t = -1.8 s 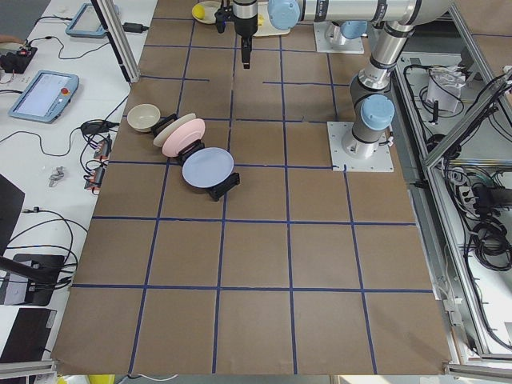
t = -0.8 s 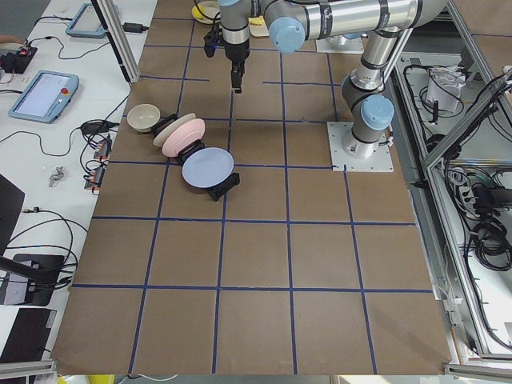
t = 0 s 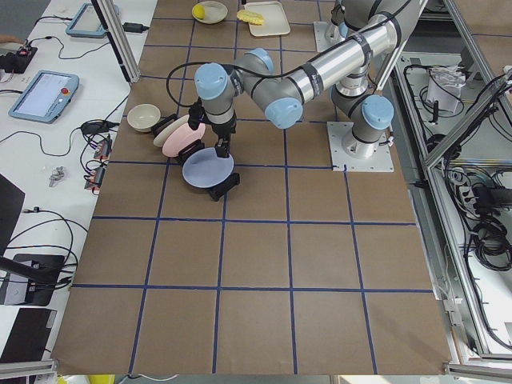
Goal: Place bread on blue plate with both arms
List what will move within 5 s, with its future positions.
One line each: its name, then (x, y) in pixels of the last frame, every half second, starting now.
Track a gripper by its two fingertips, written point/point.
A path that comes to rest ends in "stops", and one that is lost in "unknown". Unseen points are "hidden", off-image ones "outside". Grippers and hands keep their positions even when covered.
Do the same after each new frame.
yellow bread: (250, 17) (250, 17) (250, 17) (250, 16) (249, 10) (248, 5) (249, 4) (251, 5) (254, 12) (256, 20) (258, 26)
robot's left gripper: (226, 156)/(232, 134) (218, 175)/(224, 152) (218, 180)/(223, 157) (215, 192)/(221, 169) (205, 197)/(210, 174) (201, 198)/(206, 176) stops
robot's right gripper: (244, 5)/outside (245, 5)/outside (248, 15)/(241, 5) (251, 21)/(245, 12) (250, 21)/(247, 17) (247, 9)/(247, 8) (245, 2)/(245, 1) (248, 6)/(247, 5) (251, 12)/(251, 11) (255, 17)/(254, 16) (255, 14)/(250, 7)

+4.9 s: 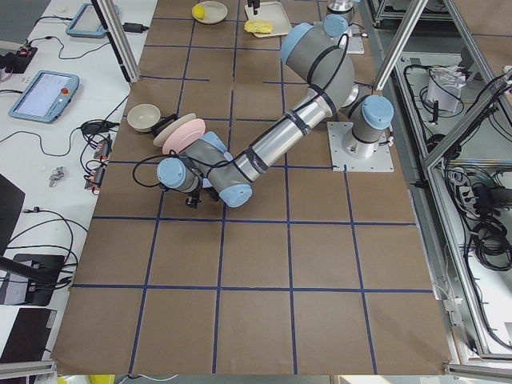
blue plate: (208, 167) (208, 167) (208, 167) hidden hidden hidden hidden (216, 142) (225, 104) hidden hidden
robot's left gripper: (199, 200)/(204, 177) (200, 198)/(204, 179) (202, 190)/(204, 185) (202, 186)/(202, 183) (204, 183)/(204, 181) (207, 181)/(207, 180) (213, 170)/(213, 169) (223, 147)/(223, 146) (233, 119)/(233, 118) (232, 93)/(232, 92) (229, 80)/(229, 79)
robot's right gripper: (255, 15)/(251, 8) (251, 11)/(245, 2) (247, 8)/outside (247, 11)/(240, 1) (247, 11)/(241, 1) (248, 12)/(241, 2) (248, 12)/(242, 3) stops

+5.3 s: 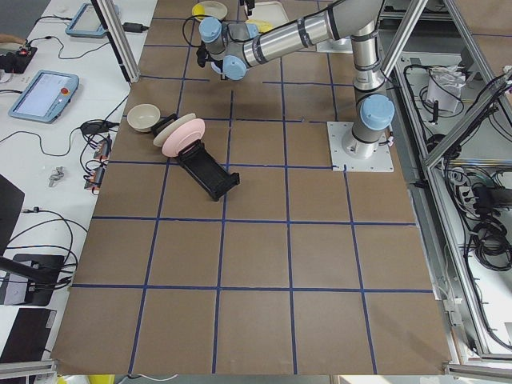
blue plate: (227, 62) (230, 66) (232, 71) (234, 75) stops
yellow bread: (258, 26) hidden hidden hidden (258, 26) (253, 27) (246, 28) (238, 46) (232, 67) (231, 69) (230, 71)
robot's left gripper: (230, 77)/(230, 76) (231, 77)/(231, 76) (222, 79)/(223, 67) (227, 77)/(227, 60) (238, 66)/(238, 50) (235, 69)/(236, 53) stops
robot's right gripper: (250, 16)/(243, 6) (250, 16)/(243, 7) (251, 17)/(244, 8) (252, 22)/(245, 13) (255, 29)/(249, 20) (255, 30)/(253, 26) (244, 29)/(244, 28) (231, 43)/(231, 41) (228, 71)/(228, 70) (224, 70)/(222, 62) (223, 64)/(219, 51)

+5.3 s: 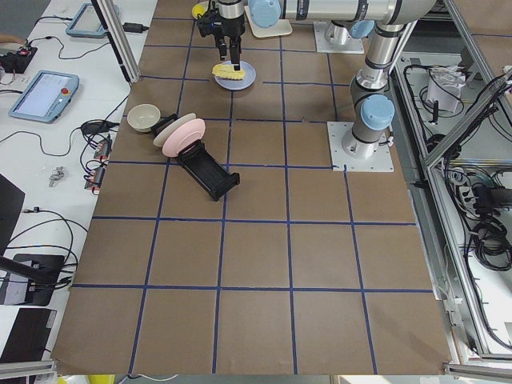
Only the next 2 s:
robot's right gripper: (226, 45)/(222, 33) (241, 22)/(238, 11) (249, 16)/(246, 5) (247, 13)/(244, 1) (243, 8)/outside

